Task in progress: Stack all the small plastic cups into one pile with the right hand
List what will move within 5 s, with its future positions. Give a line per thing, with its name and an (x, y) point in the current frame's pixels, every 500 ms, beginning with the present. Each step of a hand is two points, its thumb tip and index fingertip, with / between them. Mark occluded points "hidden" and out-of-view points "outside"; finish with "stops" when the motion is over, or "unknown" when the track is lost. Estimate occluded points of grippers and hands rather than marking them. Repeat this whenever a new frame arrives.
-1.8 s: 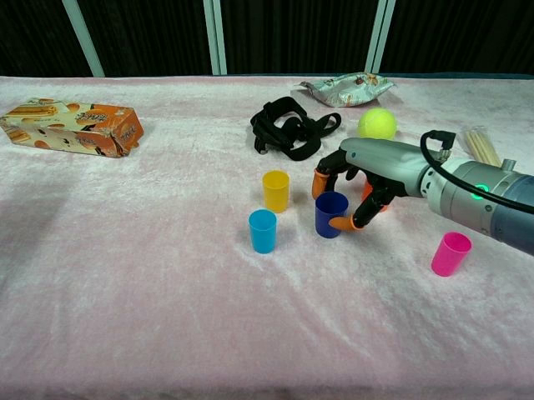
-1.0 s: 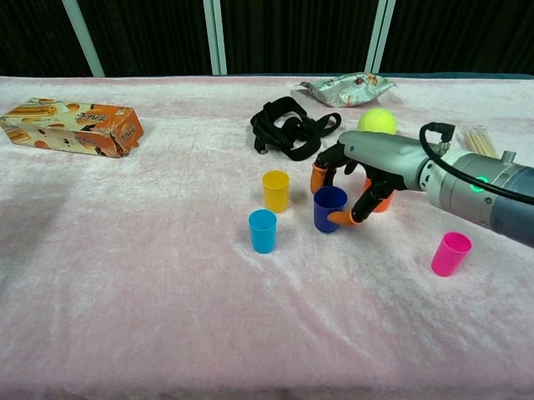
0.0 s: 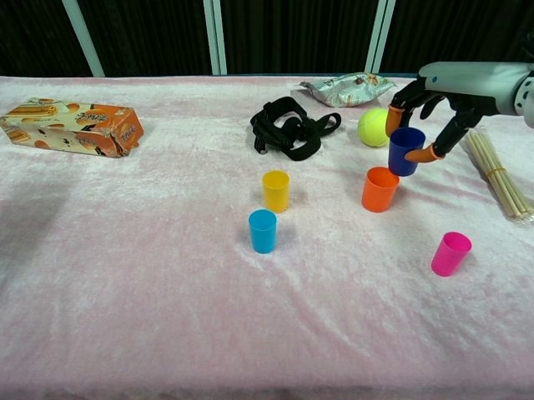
dark blue plastic cup: (406, 152) (394, 158) (383, 174) (380, 186) (381, 188) hidden hidden (381, 188) stops
yellow plastic cup: (276, 191) (276, 191) (276, 191) (276, 191) (276, 191) (276, 191) (276, 192) (302, 164) (351, 143) (382, 150) (386, 169)
right robot hand: (406, 156)/(390, 135) (395, 163)/(379, 142) (385, 173)/(366, 149) (368, 169)/(341, 124) (319, 172)/(292, 122) (284, 192)/(264, 157) (275, 198)/(264, 175) (301, 166)/(290, 146) (352, 144)/(338, 124) (384, 152)/(369, 132) (395, 167)/(373, 137)

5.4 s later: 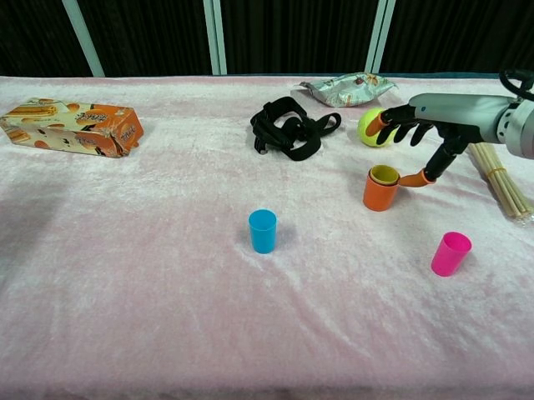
light blue plastic cup: (263, 231) (263, 231) (263, 231) (263, 231) (264, 230) (283, 204) (341, 148) (381, 152) (390, 163) (385, 177) (382, 185)
right robot hand: (400, 181)/(368, 134) (360, 171)/(323, 106) (296, 215)/(257, 155) (274, 236)/(243, 192) (268, 238)/(249, 211) (281, 210)/(268, 191) (340, 152)/(327, 136) (380, 155)/(367, 140) (390, 166)/(376, 151) (397, 174)/(371, 135) (435, 208)/(395, 145)

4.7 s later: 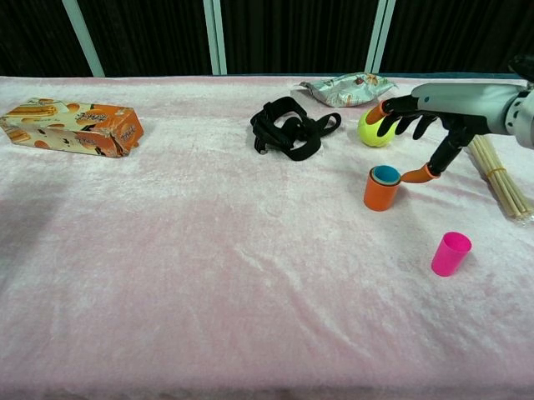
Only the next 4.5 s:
pink plastic cup: (451, 254) (451, 254) (451, 254) (451, 254) (445, 252) (442, 191) (416, 133) (401, 142) (393, 157) (388, 164)
right robot hand: (402, 177)/(368, 123) (457, 228)/(413, 159) (459, 258)/(420, 201) (458, 267)/(433, 233) (446, 263)/(428, 244) (444, 200)/(426, 182) (416, 138)/(400, 126) (401, 146)/(388, 136) (393, 161)/(379, 150) (389, 170)/(374, 159)

